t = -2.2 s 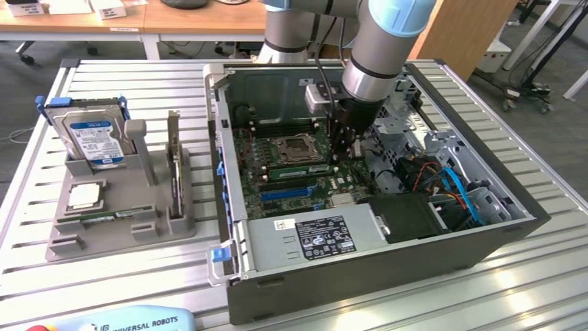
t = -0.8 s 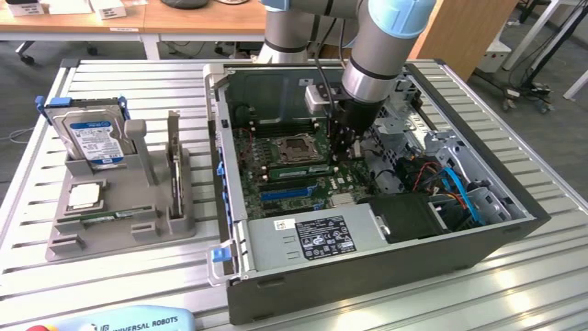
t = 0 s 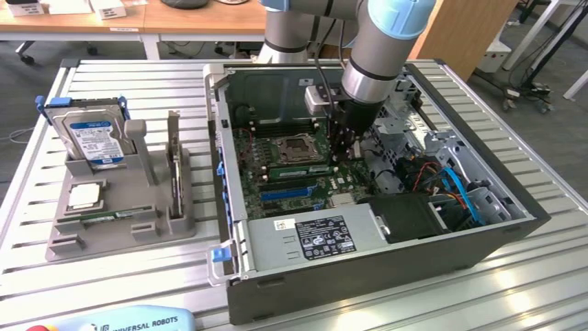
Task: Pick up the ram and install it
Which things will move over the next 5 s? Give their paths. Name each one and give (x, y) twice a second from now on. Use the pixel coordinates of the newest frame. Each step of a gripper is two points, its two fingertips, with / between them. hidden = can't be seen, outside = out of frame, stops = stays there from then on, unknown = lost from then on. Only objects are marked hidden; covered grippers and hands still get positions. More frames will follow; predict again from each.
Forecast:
gripper: (331, 164)/(331, 164) (331, 164)/(331, 164) (331, 164)/(331, 164) (331, 164)/(331, 164) (332, 162)/(332, 162) (334, 158)/(334, 158) (334, 158)/(334, 158) (328, 159)/(328, 159) (320, 159)/(321, 159) (313, 160)/(313, 160) (305, 161)/(305, 161)

